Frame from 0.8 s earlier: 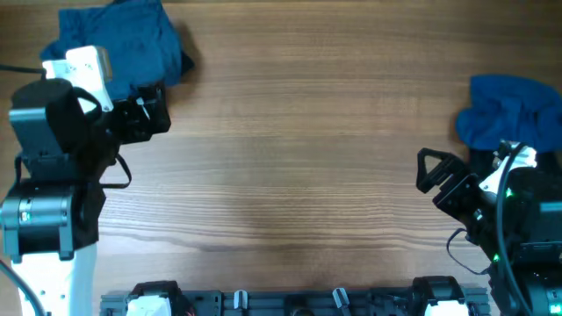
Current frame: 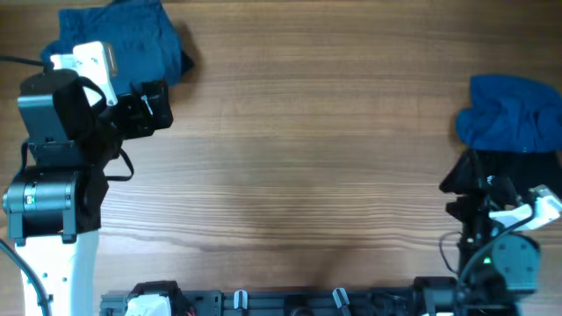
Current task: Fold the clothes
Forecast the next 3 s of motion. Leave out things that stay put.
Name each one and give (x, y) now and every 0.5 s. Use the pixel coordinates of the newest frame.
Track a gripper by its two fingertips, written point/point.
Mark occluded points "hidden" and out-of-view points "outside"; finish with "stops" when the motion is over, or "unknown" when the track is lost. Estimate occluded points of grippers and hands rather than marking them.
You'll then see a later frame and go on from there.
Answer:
robot's left gripper: (110, 94)/(165, 86) (110, 94)/(166, 86) (110, 94)/(166, 86) (122, 107)/(176, 100) (152, 158)/(199, 162) (146, 161)/(194, 165) (144, 169)/(190, 168)
robot's right gripper: (468, 150)/(502, 177) (418, 154)/(459, 159) (413, 157)/(453, 163) stops

